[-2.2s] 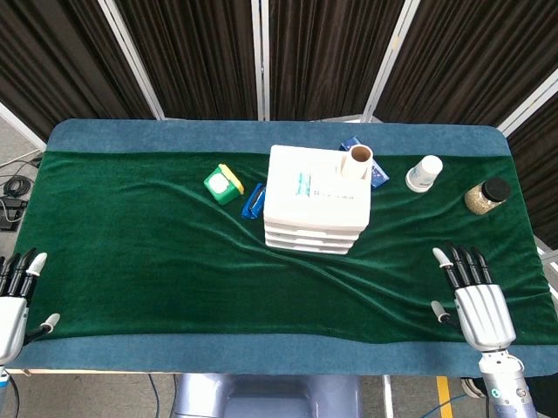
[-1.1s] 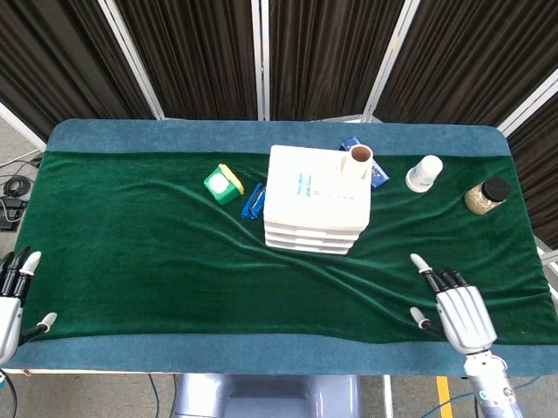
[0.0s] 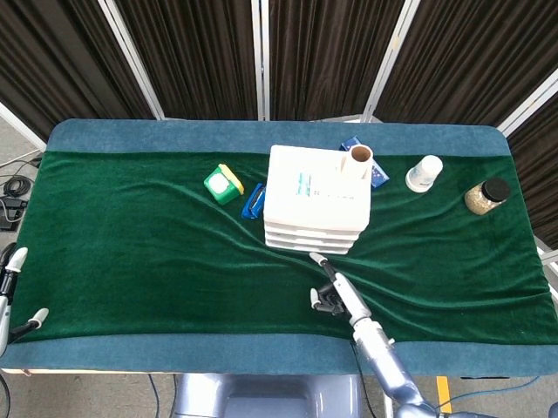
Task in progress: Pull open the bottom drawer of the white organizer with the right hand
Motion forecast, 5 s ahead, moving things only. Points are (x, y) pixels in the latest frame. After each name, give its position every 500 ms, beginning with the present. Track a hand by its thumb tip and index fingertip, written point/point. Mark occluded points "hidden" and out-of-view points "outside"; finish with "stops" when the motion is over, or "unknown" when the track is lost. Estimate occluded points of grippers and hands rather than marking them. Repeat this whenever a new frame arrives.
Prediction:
right robot hand: (313, 290)/(311, 254) (305, 283)/(306, 249) (303, 276)/(304, 241) (299, 274)/(300, 240) (297, 270)/(297, 241) (300, 269)/(300, 240) (299, 270)/(299, 243) (300, 272)/(297, 249) (305, 277)/(293, 257) (308, 278)/(297, 254) (320, 268)/(315, 242)

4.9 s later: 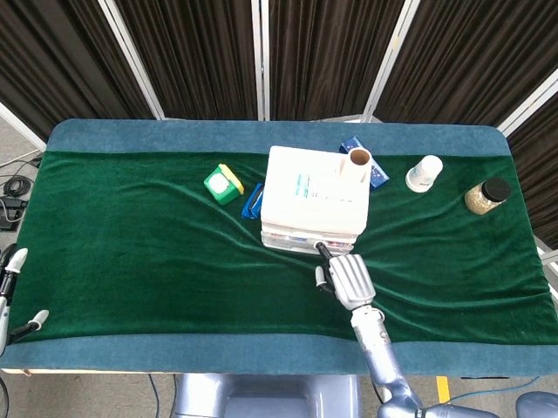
translucent drawer with snacks: (310, 222) (310, 222) (310, 222) (310, 222) (310, 222) (310, 223) (310, 229) (310, 239) (311, 245) (312, 250) (313, 254)
right robot hand: (319, 268)/(315, 243) (325, 266)/(315, 239) (326, 266)/(316, 239) (329, 266)/(319, 239) (334, 266)/(324, 242) (335, 265)/(326, 245) (336, 267)/(330, 251) (338, 272)/(334, 257) (340, 278)/(336, 264) (346, 282)/(342, 268) (353, 286)/(349, 272)

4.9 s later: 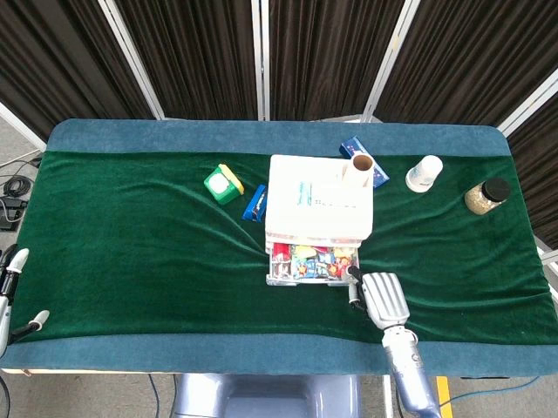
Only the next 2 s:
right robot hand: (352, 285)/(348, 271) (356, 289)/(351, 275) (358, 292)/(353, 277) (361, 290)/(358, 264) (378, 284)/(369, 253)

